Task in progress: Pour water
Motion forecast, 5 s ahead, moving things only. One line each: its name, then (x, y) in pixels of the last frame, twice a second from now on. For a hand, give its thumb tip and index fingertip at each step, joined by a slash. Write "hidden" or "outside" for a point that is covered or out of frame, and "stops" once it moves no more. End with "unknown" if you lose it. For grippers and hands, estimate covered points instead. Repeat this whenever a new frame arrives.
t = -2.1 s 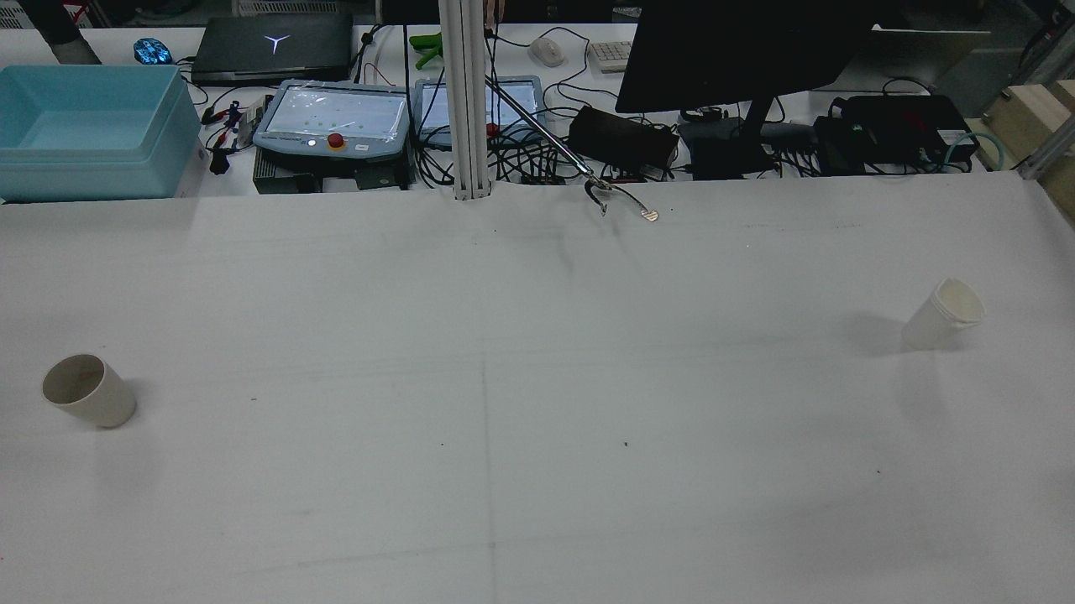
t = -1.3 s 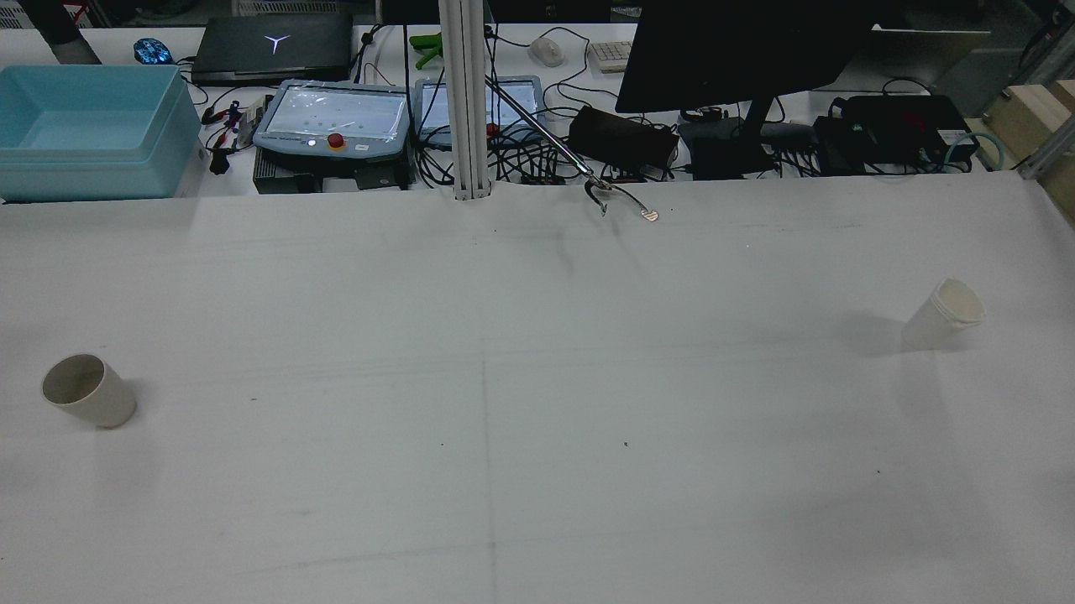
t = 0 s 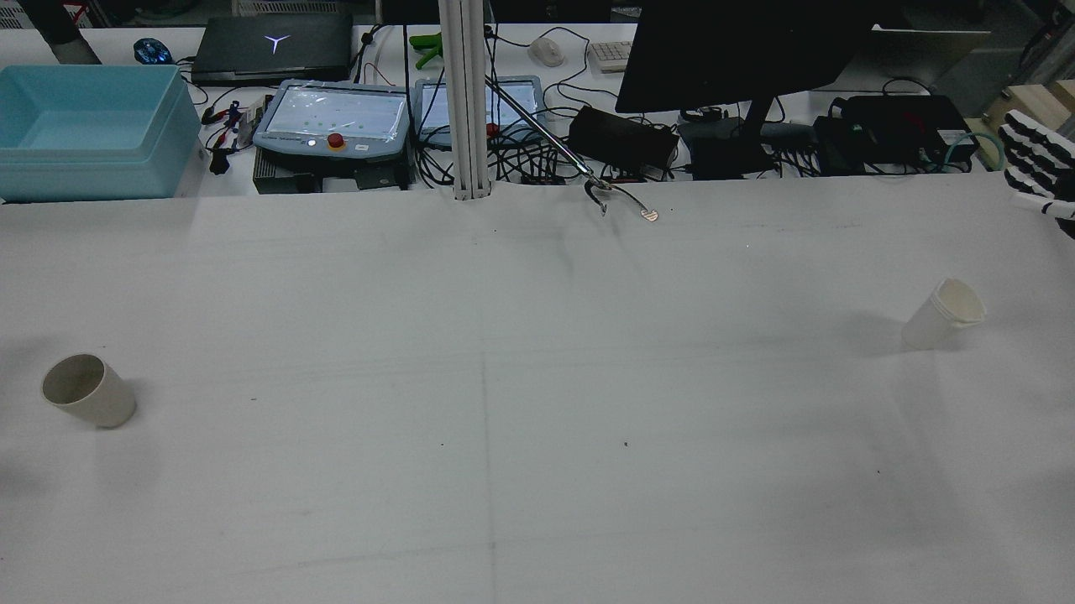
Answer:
beige cup: (89, 391) (89, 391) (89, 391) (89, 391) (88, 390) (87, 388) (88, 385) (90, 379) (105, 367) (112, 364) (119, 361)
left robot hand: outside (12, 431)/(24, 290) (46, 441)/(63, 300) (57, 450)/(79, 309) (84, 445)/(111, 313) (101, 436)/(126, 313) (110, 428)/(130, 311) (114, 420)/(132, 307) (135, 396)/(150, 298) (142, 392)/(157, 296) (148, 389)/(163, 294)
right robot hand: (1014, 198)/(1010, 112) (1011, 198)/(1005, 115) (1009, 200)/(1002, 116) (1007, 201)/(999, 116) (1008, 204)/(1000, 118) (1010, 205)/(1003, 120) (1018, 207)/(1011, 121) (1049, 214)/(1042, 129) (1071, 309)/(1047, 228) (1040, 323)/(1019, 245) (1008, 337)/(991, 262)

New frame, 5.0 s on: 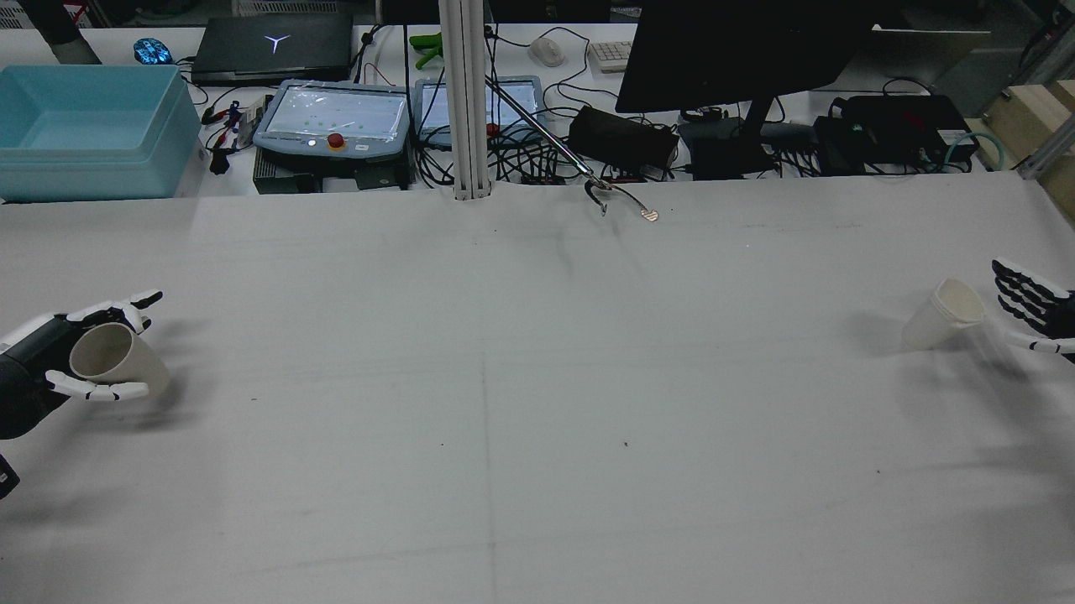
beige cup: (119, 361) (117, 361) (115, 361) (115, 361) (149, 352) (256, 330) (361, 343) (429, 335) (460, 321) (483, 311) (471, 313)
white paper cup: (944, 315) (944, 315) (940, 310) (935, 303) (923, 273) (880, 181) (818, 88) (720, 68) (602, 171) (524, 239) (622, 156)
left robot hand: (148, 389)/(163, 294) (147, 389)/(160, 293) (145, 389)/(158, 292) (144, 389)/(157, 293) (177, 381)/(190, 287) (286, 359)/(295, 270) (389, 376)/(397, 292) (457, 368)/(460, 289) (487, 352)/(484, 274) (511, 340)/(504, 262) (501, 346)/(504, 265)
right robot hand: (1010, 337)/(993, 262) (975, 335)/(960, 262) (945, 331)/(927, 263) (923, 328)/(894, 273) (902, 302)/(867, 251) (852, 219)/(816, 159) (786, 133)/(752, 84) (696, 119)/(665, 54) (605, 215)/(603, 100) (545, 281)/(568, 128) (621, 215)/(649, 76)

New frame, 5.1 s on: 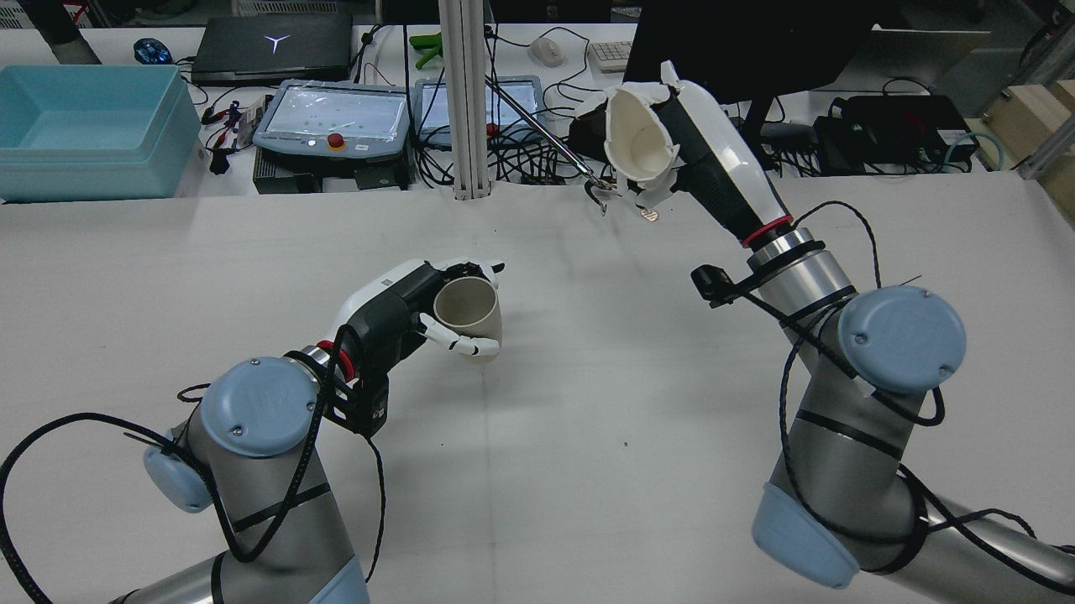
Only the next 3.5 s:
beige cup: (469, 314) (347, 328) (216, 338) (114, 305) (56, 315) (35, 347) (26, 361) (25, 363)
white paper cup: (642, 139) (849, 108) (1040, 106) (1049, 188) (1008, 240) (987, 255) (963, 268) (925, 311)
left robot hand: (499, 347)/(504, 265) (373, 360)/(389, 272) (238, 368)/(271, 280) (136, 336)/(177, 245) (77, 346)/(124, 256) (57, 377)/(102, 289) (45, 391)/(86, 296) (41, 385)/(76, 301)
right robot hand: (637, 201)/(665, 65) (831, 160)/(786, 61) (1014, 141)/(989, 37) (1022, 211)/(1001, 140) (966, 255)/(952, 204) (947, 269)/(937, 213) (951, 265)/(965, 189) (962, 269)/(974, 180)

